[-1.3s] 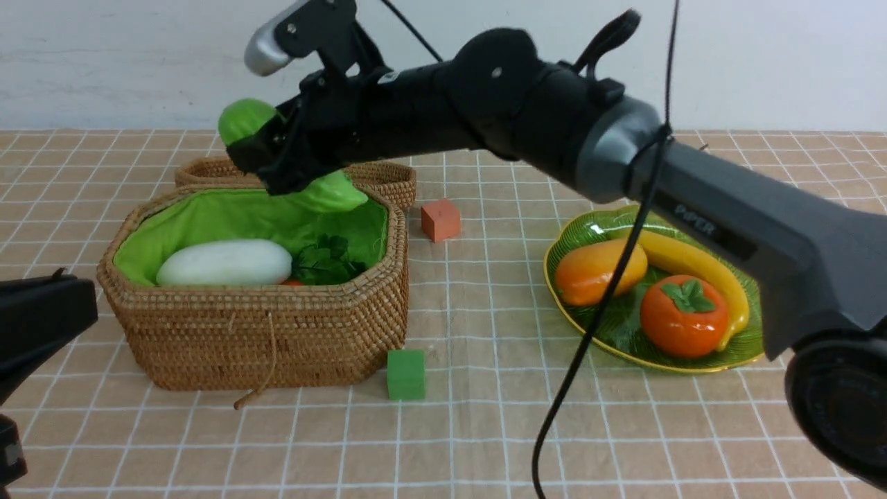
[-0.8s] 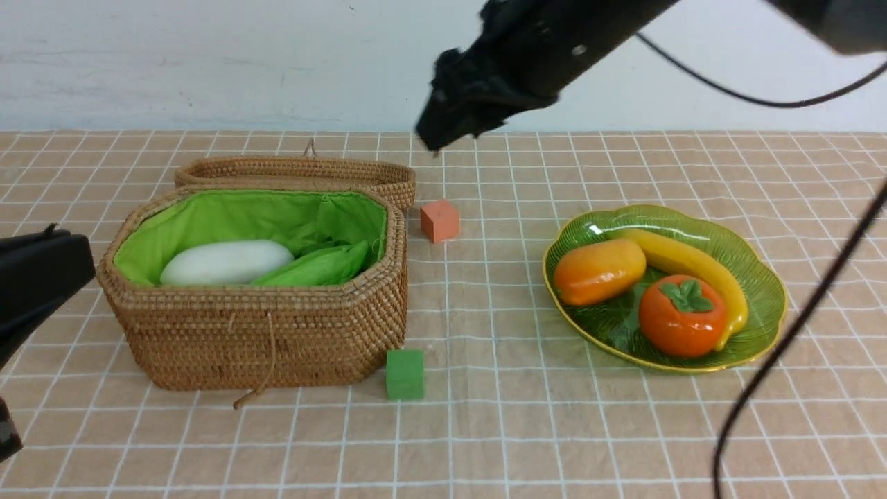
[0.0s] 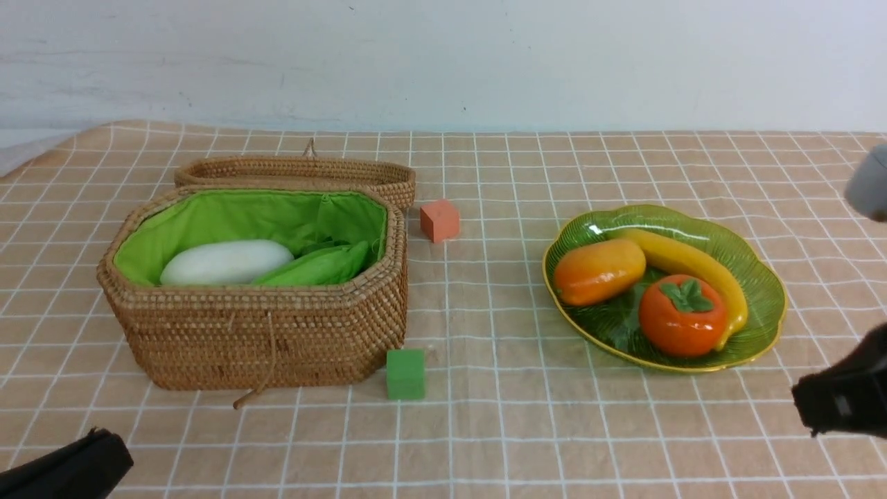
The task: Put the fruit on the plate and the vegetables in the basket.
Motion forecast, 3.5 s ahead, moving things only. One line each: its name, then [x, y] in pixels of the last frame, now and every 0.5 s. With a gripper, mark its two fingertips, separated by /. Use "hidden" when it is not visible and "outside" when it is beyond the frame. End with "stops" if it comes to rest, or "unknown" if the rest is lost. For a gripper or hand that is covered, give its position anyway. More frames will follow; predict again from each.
robot's left gripper: [119, 451]/[119, 451] [127, 475]/[127, 475] [128, 476]/[128, 476] [127, 476]/[129, 477] [113, 465]/[115, 466] outside stops
robot's right gripper: [799, 404]/[800, 403] outside outside outside stops

